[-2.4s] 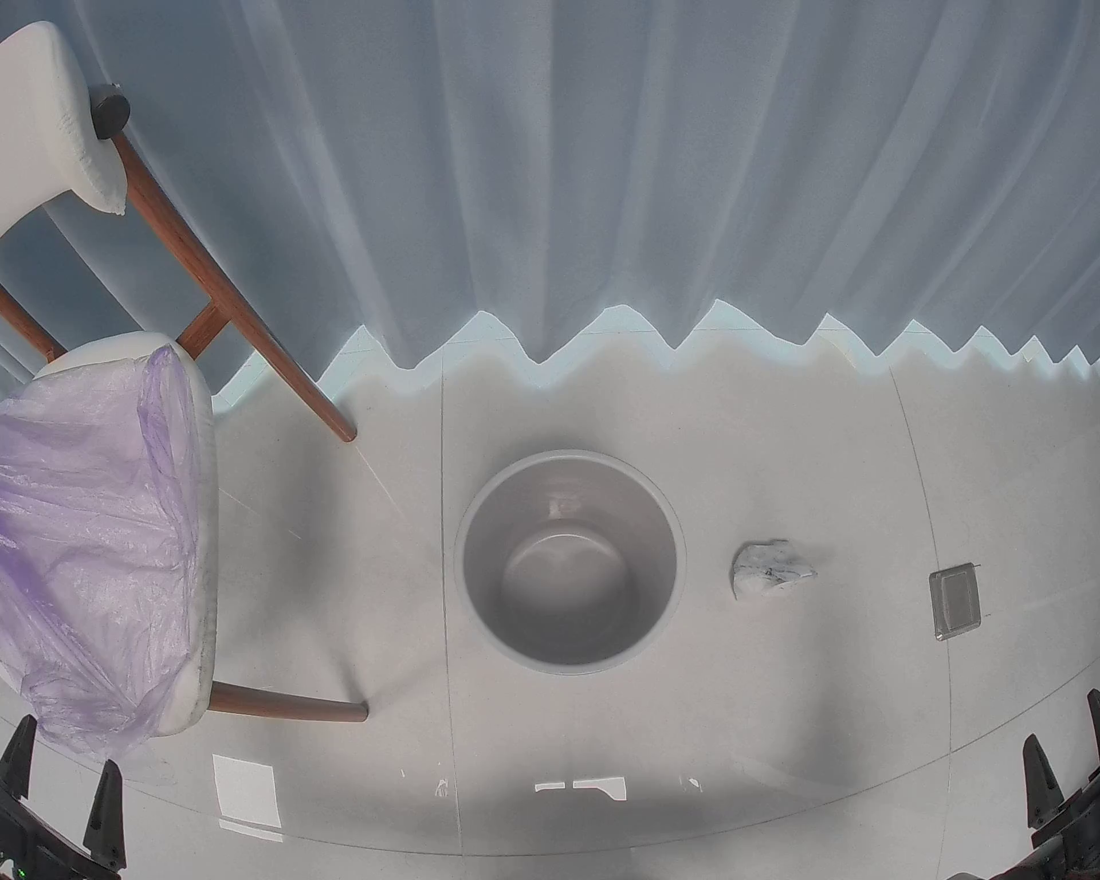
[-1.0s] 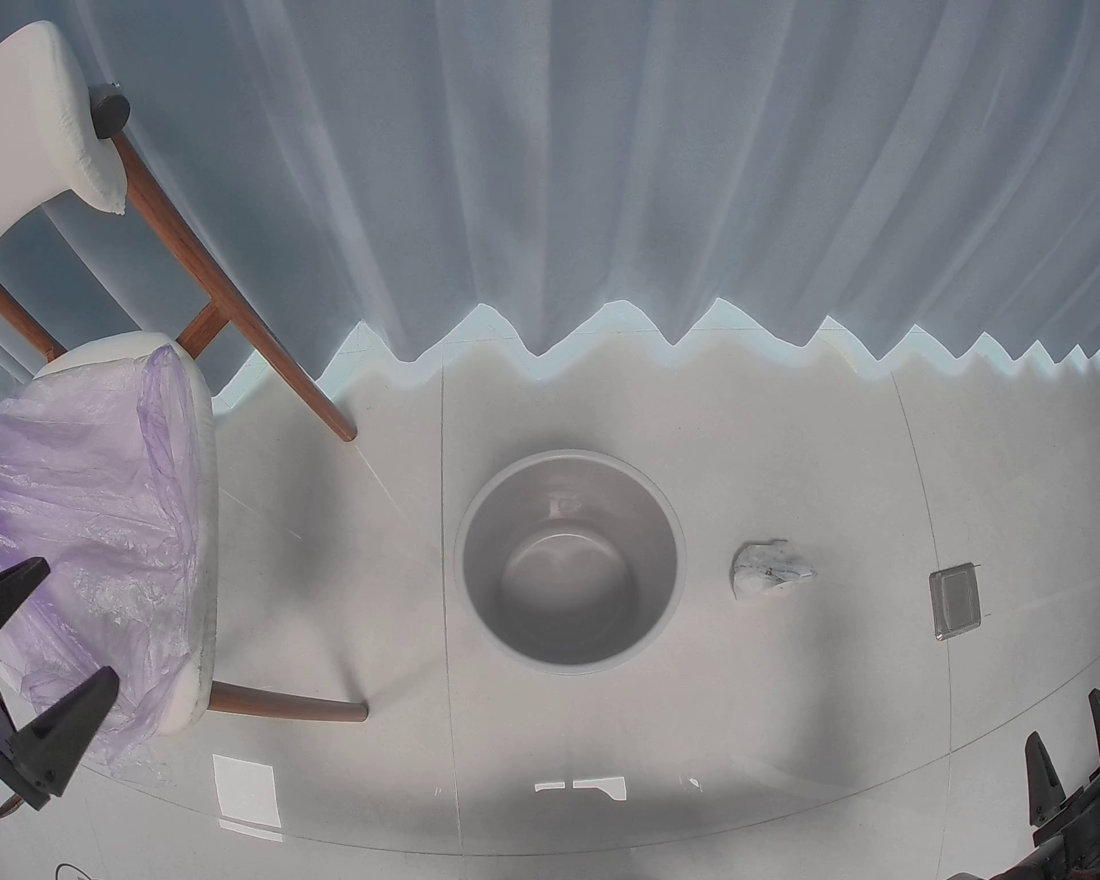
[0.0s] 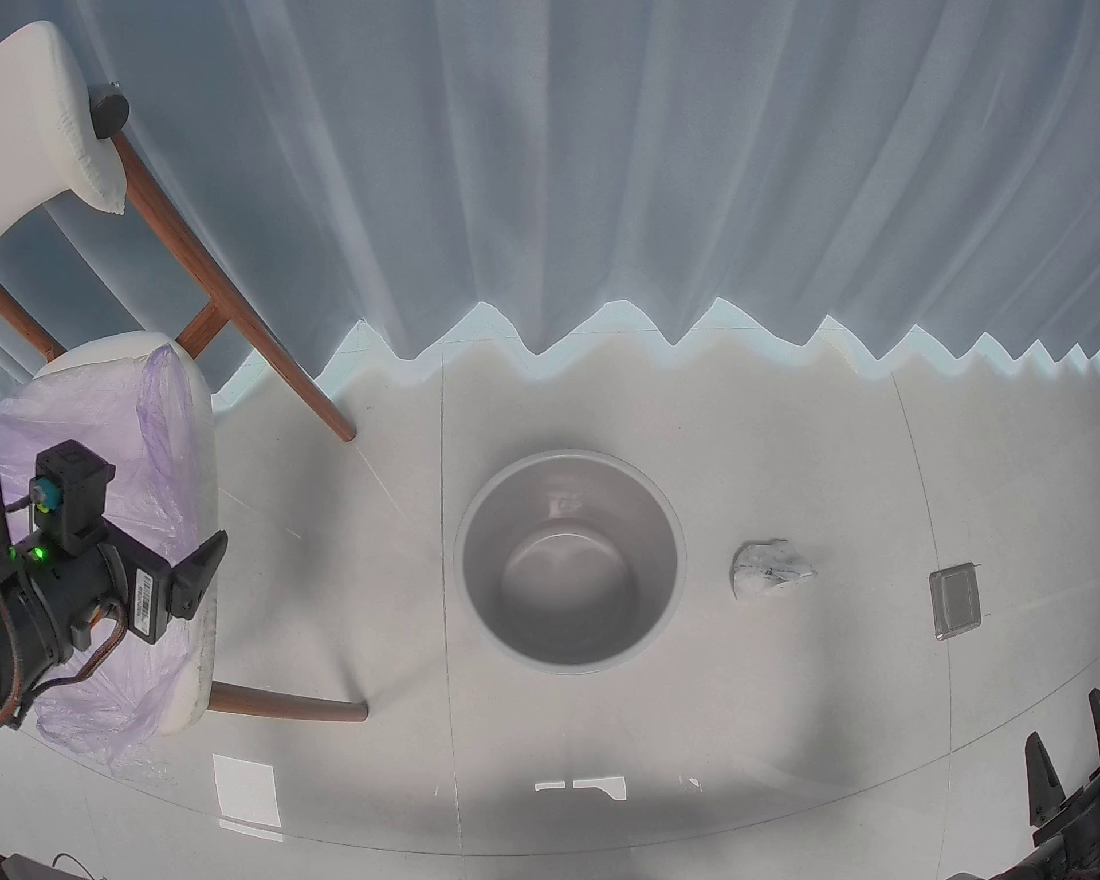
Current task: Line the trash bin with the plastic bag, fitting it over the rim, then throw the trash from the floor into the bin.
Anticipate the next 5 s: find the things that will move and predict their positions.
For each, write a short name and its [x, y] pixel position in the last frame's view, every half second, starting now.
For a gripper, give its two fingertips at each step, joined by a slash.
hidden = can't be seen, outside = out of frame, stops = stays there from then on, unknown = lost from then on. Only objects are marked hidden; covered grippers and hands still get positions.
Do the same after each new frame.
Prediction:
purple plastic bag: [94, 557] [94, 557] [94, 557] [94, 558] [93, 560] [107, 560] [124, 559] [187, 550] [281, 536] [375, 521] [457, 543]
robot's left gripper: [115, 473]/[219, 538] [132, 466]/[239, 515] [118, 460]/[216, 508] [161, 482]/[166, 484] [163, 490]/[168, 492] [115, 501]/[118, 501] [122, 484]/[123, 484] [180, 553]/[176, 556] [262, 456]/[257, 456] [442, 478]/[440, 479] [596, 434]/[600, 433]

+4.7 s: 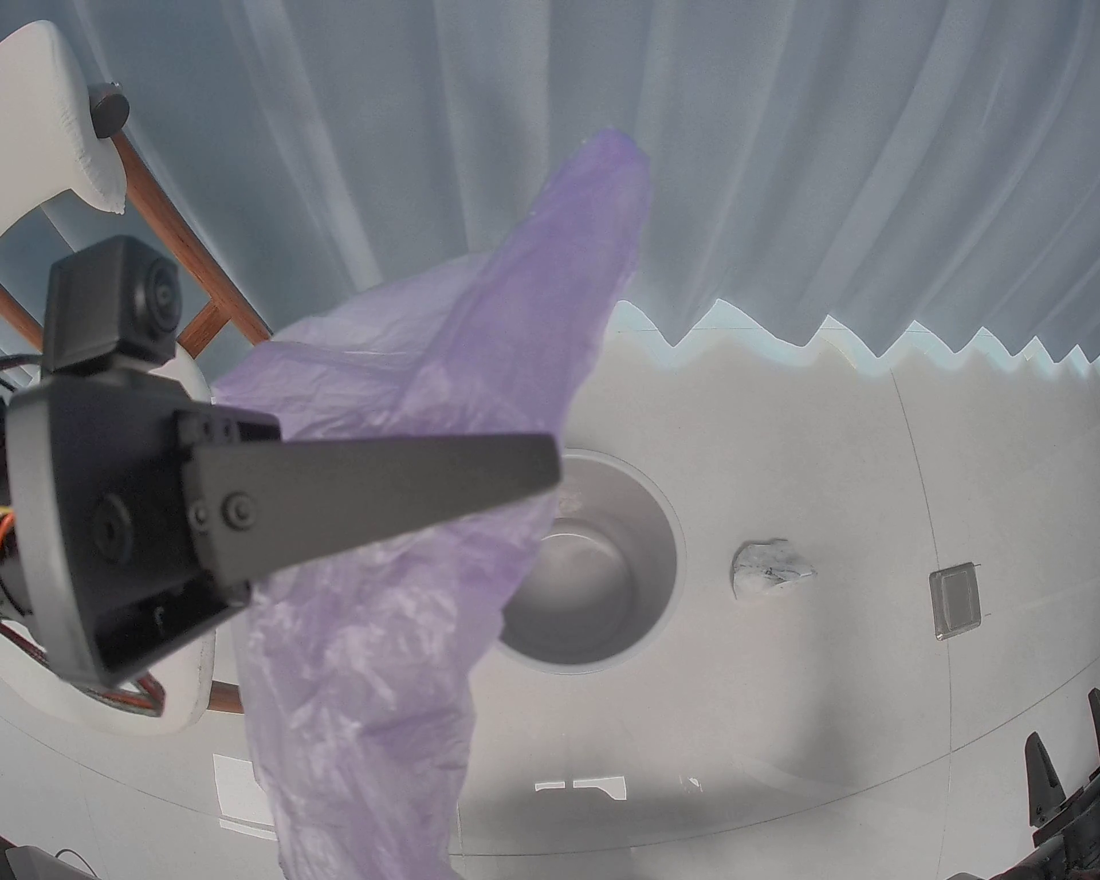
purple plastic bag: [412, 516] [487, 561] [520, 598] [507, 584] [485, 559] [513, 573] [520, 603] [518, 623] [515, 638] [511, 653] [511, 657]
robot's left gripper: [542, 459]/[544, 459] [568, 433]/[572, 432] [469, 490]/[472, 491] [405, 415]/[408, 415] [482, 354]/[487, 352] [531, 416]/[536, 416] [557, 473]/[562, 475] [584, 542]/[589, 546] [554, 600]/[557, 605] [543, 609]/[546, 614] [544, 606]/[546, 612]
robot's right gripper: [1034, 738]/[1091, 698] [1034, 738]/[1091, 698] [1034, 738]/[1091, 698] [1034, 738]/[1091, 698] [1033, 739]/[1091, 698] [1033, 739]/[1091, 699] [1033, 740]/[1091, 699] [1046, 728]/outside [1017, 675]/[1050, 661] [857, 612]/[913, 617] [716, 545]/[794, 557]

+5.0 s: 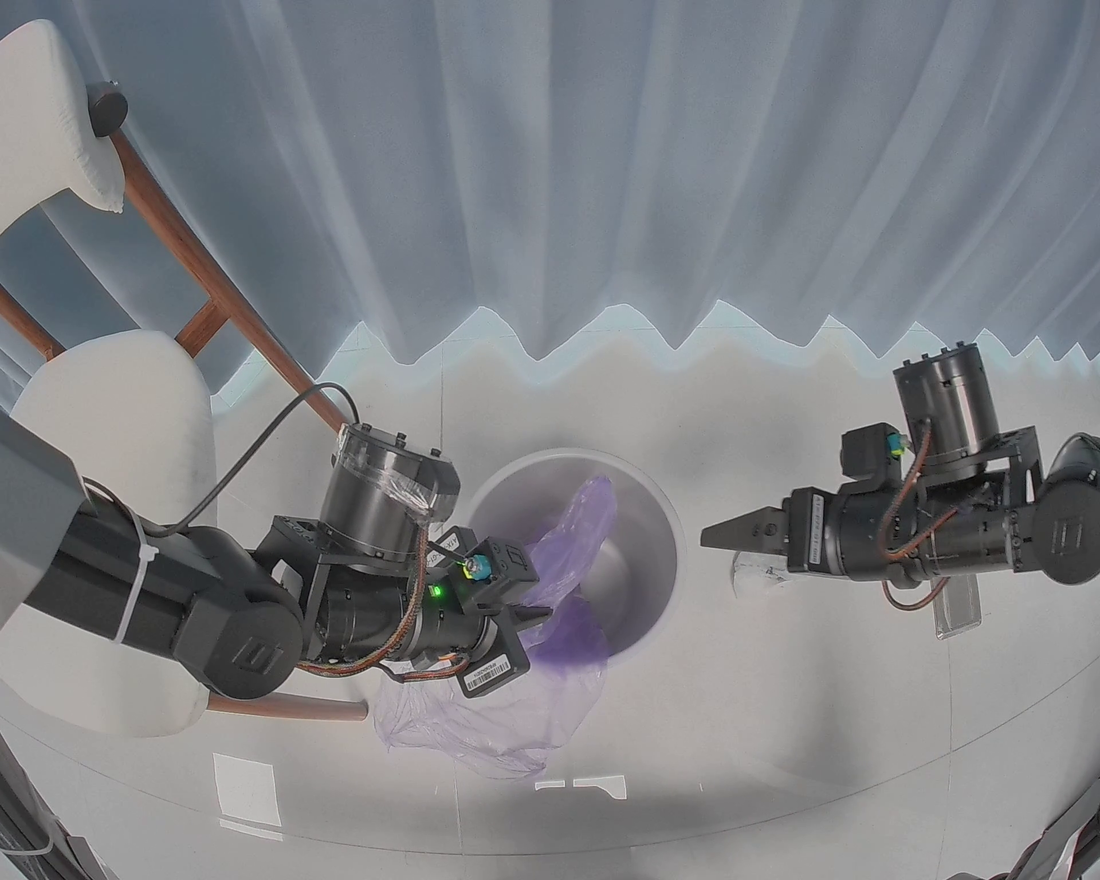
purple plastic bag: [511, 657] [511, 656] [511, 655] [513, 657] [517, 655] [520, 650] [539, 601] [545, 571] [543, 571] [545, 569] [550, 561]
robot's left gripper: [544, 606]/[546, 612] [541, 605]/[543, 611] [543, 602]/[546, 607] [540, 603]/[543, 609] [547, 606]/[550, 611] [550, 592]/[556, 601] [459, 563]/[526, 656] [377, 559]/[450, 641] [363, 544]/[438, 621] [396, 512]/[469, 579] [443, 551]/[446, 554]
robot's right gripper: [709, 543]/[788, 555] [609, 499]/[696, 520] [581, 534]/[670, 548] [601, 544]/[689, 556] [606, 555]/[668, 564] [637, 535]/[642, 536] [688, 498]/[693, 500] [710, 498]/[715, 499] [713, 494]/[717, 495] [713, 488]/[717, 489] [708, 486]/[712, 488]

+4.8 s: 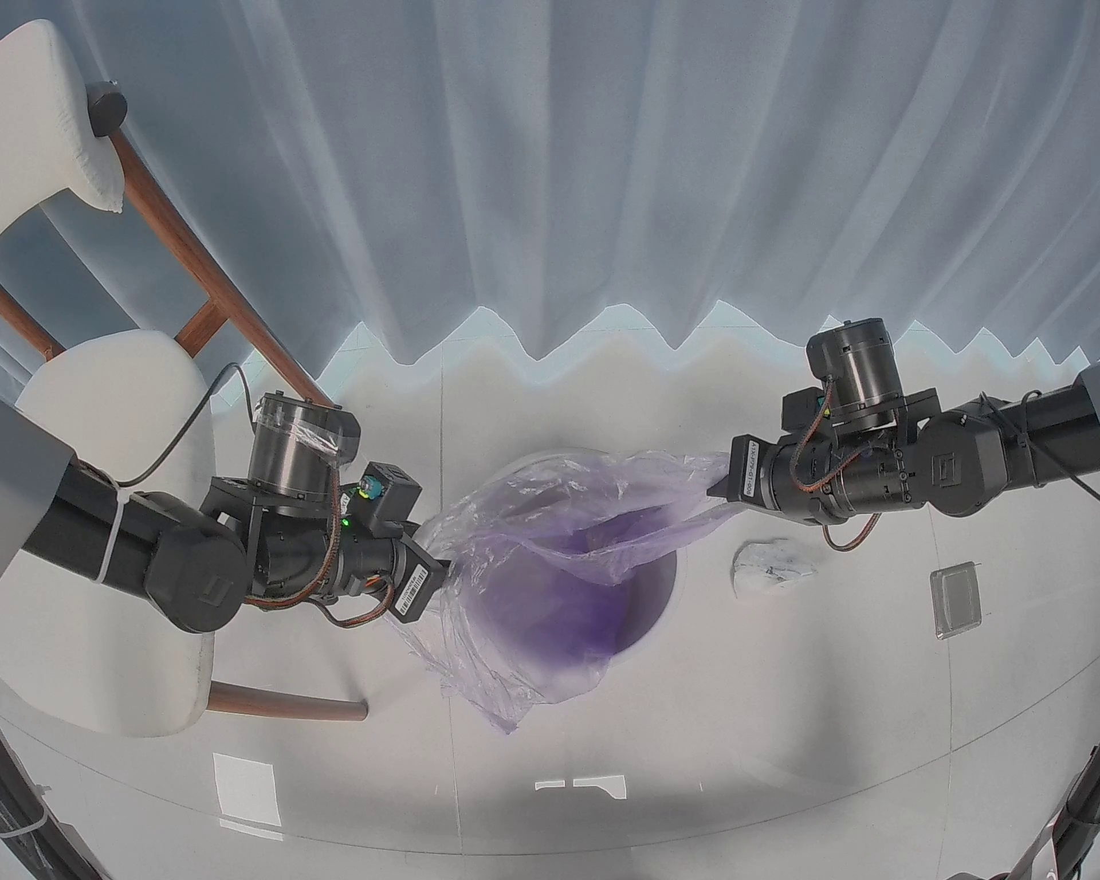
purple plastic bag: [547, 567] [553, 553] [560, 547] [560, 540] [560, 536] [569, 532] [585, 534] [596, 521] [588, 484] [579, 500] [570, 521]
robot's left gripper: [424, 532]/[462, 565] [476, 562]/[480, 565] [502, 568]/[506, 571] [515, 568]/[519, 572] [516, 570]/[520, 573] [500, 560]/[505, 563] [499, 578]/[503, 577] [481, 522]/[484, 519] [460, 493]/[463, 489] [434, 538]/[437, 535] [421, 569]/[424, 566]
robot's right gripper: [714, 494]/[718, 495] [704, 455]/[709, 456] [682, 504]/[759, 529] [627, 543]/[718, 586] [583, 479]/[669, 531] [645, 530]/[650, 532] [745, 506]/[749, 507] [746, 458]/[749, 460] [718, 411]/[721, 413] [707, 466]/[711, 467] [710, 505]/[713, 506]

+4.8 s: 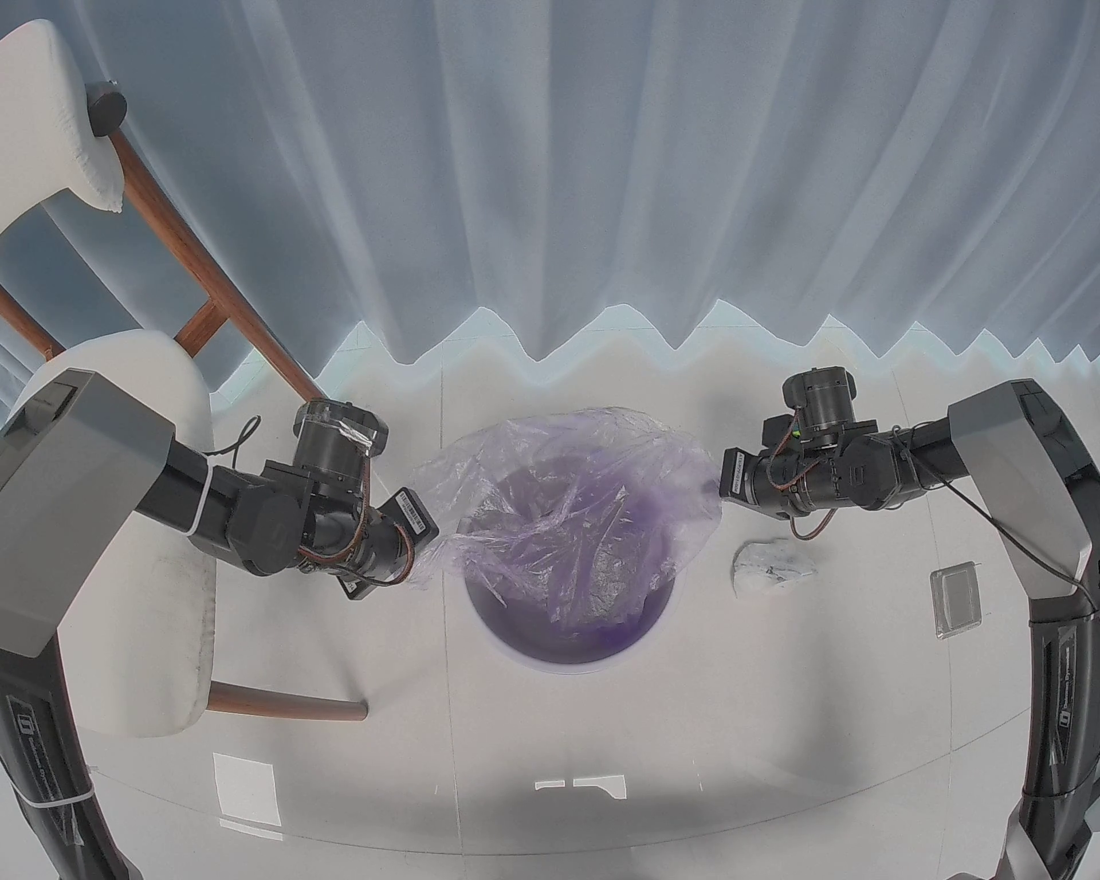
purple plastic bag: [572, 517] [568, 527] [562, 535] [555, 543] [548, 553] [548, 552] [564, 553] [572, 588] [572, 569] [577, 557] [583, 560]
robot's left gripper: [425, 552]/[428, 550] [419, 588]/[423, 585] [418, 609]/[421, 606] [432, 668]/[436, 666] [437, 703]/[441, 702] [431, 696]/[435, 695] [426, 703]/[431, 701] [415, 718]/[419, 717] [417, 682]/[422, 681] [382, 690]/[460, 674] [378, 652]/[467, 631]
robot's right gripper: [707, 494]/[710, 495] [714, 512]/[718, 513] [706, 442]/[758, 494] [614, 449]/[695, 491] [576, 508]/[666, 501] [600, 520]/[610, 518] [696, 586]/[701, 586] [710, 660]/[715, 660] [702, 633]/[707, 634] [689, 616]/[755, 639] [706, 623]/[775, 648]

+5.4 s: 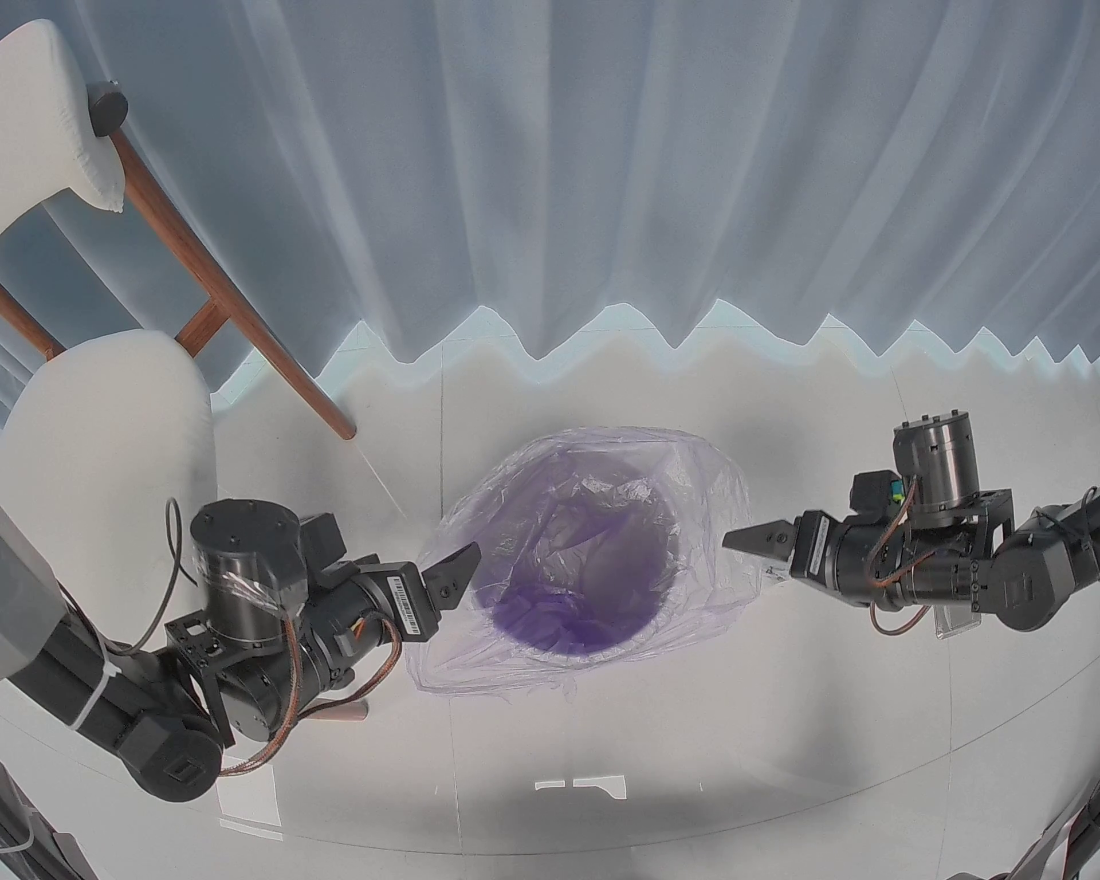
robot's left gripper: [379, 560]/[474, 551] [415, 470]/[500, 483] [447, 491]/[523, 505] [480, 478]/[484, 478] [459, 442]/[463, 441] [436, 461]/[439, 460] [428, 495]/[431, 493] [387, 480]/[447, 436] [358, 597]/[418, 549] [396, 626]/[456, 579] [425, 611]/[454, 588]
robot's right gripper: [730, 546]/[795, 576] [742, 487]/[805, 506] [723, 493]/[786, 509] [738, 497]/[741, 498] [736, 426]/[739, 428] [712, 446]/[715, 447] [703, 485]/[706, 487] [701, 430]/[747, 482] [731, 500]/[779, 553] [710, 499]/[758, 551] [706, 517]/[729, 541]

